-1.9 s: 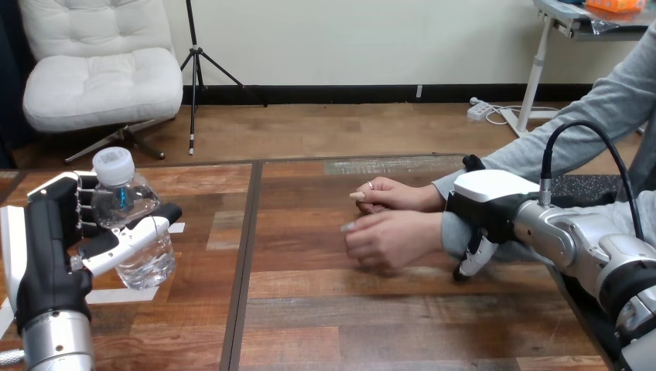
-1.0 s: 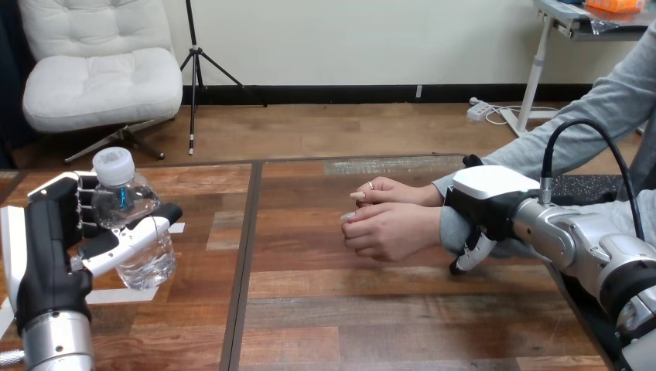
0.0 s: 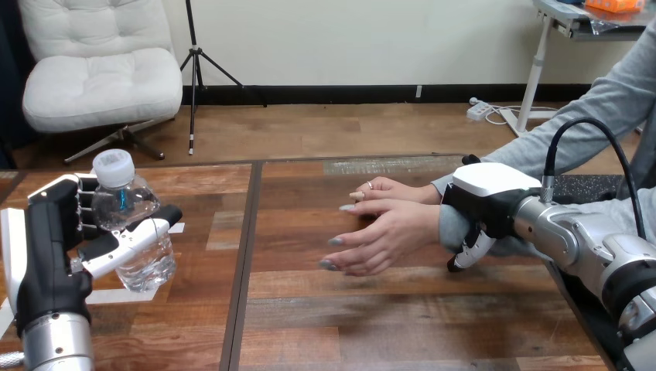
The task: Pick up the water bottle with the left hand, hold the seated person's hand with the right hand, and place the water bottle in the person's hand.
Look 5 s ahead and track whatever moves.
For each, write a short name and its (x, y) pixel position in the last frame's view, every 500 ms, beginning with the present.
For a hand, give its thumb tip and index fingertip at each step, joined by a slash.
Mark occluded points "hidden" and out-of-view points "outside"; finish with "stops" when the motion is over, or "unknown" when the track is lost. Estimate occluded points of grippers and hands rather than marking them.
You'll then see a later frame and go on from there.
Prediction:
clear water bottle with white cap: (132, 222) (134, 223) (136, 223) (144, 222) (155, 214) (163, 204) (172, 194) (179, 187) (184, 182) (189, 178) (203, 178)
left robot hand: (177, 212)/(130, 195) (179, 213)/(132, 195) (181, 213)/(134, 195) (189, 212)/(142, 192) (198, 205)/(153, 184) (204, 195)/(163, 175) (211, 183)/(172, 165) (217, 176)/(179, 159) (221, 172)/(185, 155) (226, 167)/(190, 151) (238, 167)/(204, 152)
right robot hand: (452, 267)/(450, 210) (452, 266)/(449, 209) (451, 264)/(449, 207) (451, 260)/(451, 202) (450, 259)/(451, 202) (449, 259)/(450, 202) (447, 257)/(448, 200) stops
person's left hand: (340, 208)/(329, 242) (340, 204)/(329, 238) (340, 200)/(329, 235) (340, 193)/(329, 226) (340, 193)/(329, 226) (337, 195)/(327, 229) (334, 193)/(324, 228) (332, 190)/(322, 226) stops

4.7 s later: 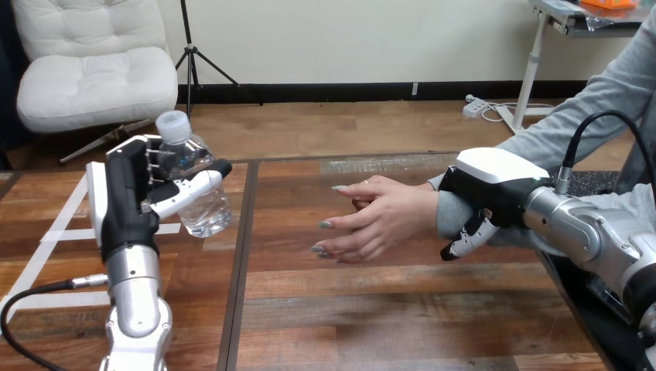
clear water bottle with white cap: (192, 176) (211, 179) (230, 182) (247, 184) (261, 185) (273, 189) (286, 192) (296, 192) (306, 189) (320, 180) (326, 171)
left robot hand: (228, 165)/(193, 150) (246, 169)/(212, 153) (264, 173)/(231, 156) (282, 176)/(248, 159) (296, 178)/(262, 160) (307, 182)/(274, 163) (319, 186)/(287, 166) (330, 185)/(297, 166) (340, 183)/(307, 163) (354, 174)/(321, 154) (362, 167)/(327, 146)

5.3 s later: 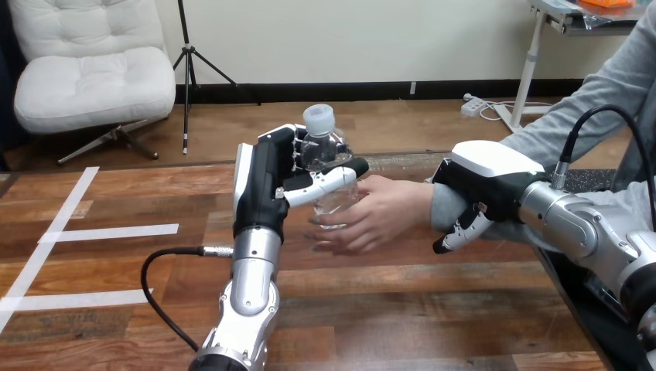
clear water bottle with white cap: (328, 168) (333, 165) (338, 162) (340, 163) (342, 166) (343, 169) (345, 170) (346, 172) (351, 166) stops
left robot hand: (365, 164)/(329, 143) (370, 163)/(333, 141) (375, 160)/(338, 137) (378, 161)/(340, 138) (380, 165)/(342, 142) (381, 168)/(343, 145) (383, 169)/(345, 146) (383, 173)/(346, 148) (397, 174)/(355, 139) (389, 159)/(349, 124) (371, 145)/(342, 119)
person's left hand: (341, 183)/(311, 220) (345, 181)/(310, 218) (350, 179)/(316, 210) (352, 180)/(319, 211) (354, 182)/(321, 214) (355, 185)/(323, 217) (356, 185)/(325, 217) (358, 188)/(326, 219) (359, 188)/(328, 218) (358, 186)/(327, 214) (357, 185)/(325, 212)

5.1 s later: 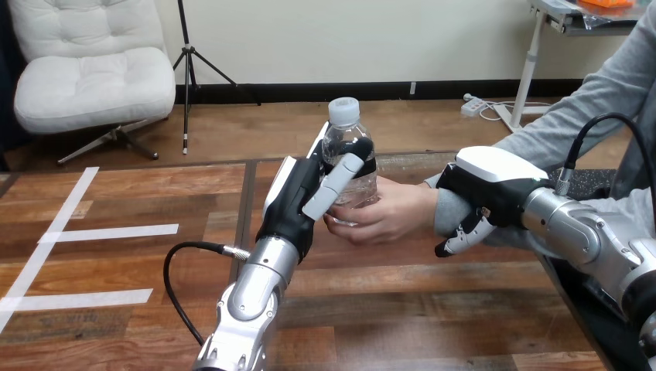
clear water bottle with white cap: (350, 163) (349, 163) (348, 162) (348, 164) (349, 165) (351, 168) (352, 170) (350, 174) (349, 181) (353, 191) (358, 201)
left robot hand: (367, 142)/(340, 119) (356, 137)/(338, 119) (346, 134)/(336, 120) (300, 128)/(297, 115) (254, 125)/(257, 112) (209, 136)/(214, 121) (163, 146)/(171, 129) (154, 153)/(163, 131) (153, 160)/(163, 134) (150, 171)/(159, 142) (146, 182)/(155, 151)
right robot hand: (440, 252)/(443, 195) (439, 252)/(443, 195) (439, 251)/(443, 195) (439, 252)/(443, 195) (436, 252)/(440, 195) (420, 244)/(424, 191) (403, 237)/(409, 186) (396, 219)/(405, 182) (401, 200)/(408, 171) (424, 182)/(416, 148) (447, 164)/(424, 124)
person's left hand: (357, 184)/(325, 211) (356, 184)/(324, 210) (356, 183)/(323, 209) (356, 185)/(323, 211) (356, 186)/(325, 213) (357, 189)/(328, 214) (359, 192)/(330, 215) (358, 199)/(329, 218) (359, 206)/(329, 223) (362, 212)/(333, 231) (366, 218)/(338, 240)

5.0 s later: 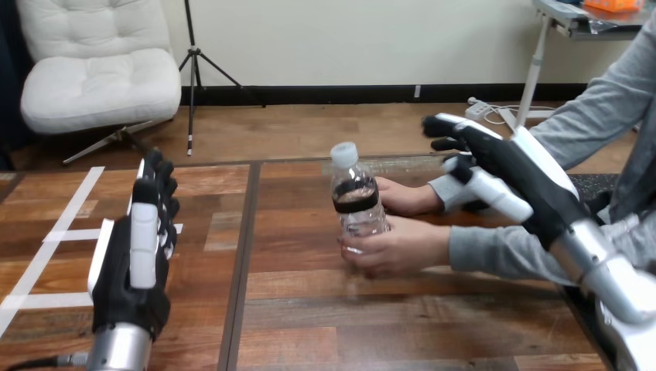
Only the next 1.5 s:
clear water bottle with white cap: (358, 201) (367, 208) (377, 208) (377, 208)
left robot hand: (146, 182)/(155, 151) (152, 206)/(163, 177) (160, 223)/(175, 195) (168, 221)/(191, 187)
right robot hand: (447, 164)/(424, 124) (482, 180)/(439, 146) (510, 201)/(446, 176) (534, 213)/(449, 175)
person's left hand: (366, 218)/(338, 240) (375, 223)/(347, 243) (383, 223)/(354, 242) (383, 223)/(353, 242)

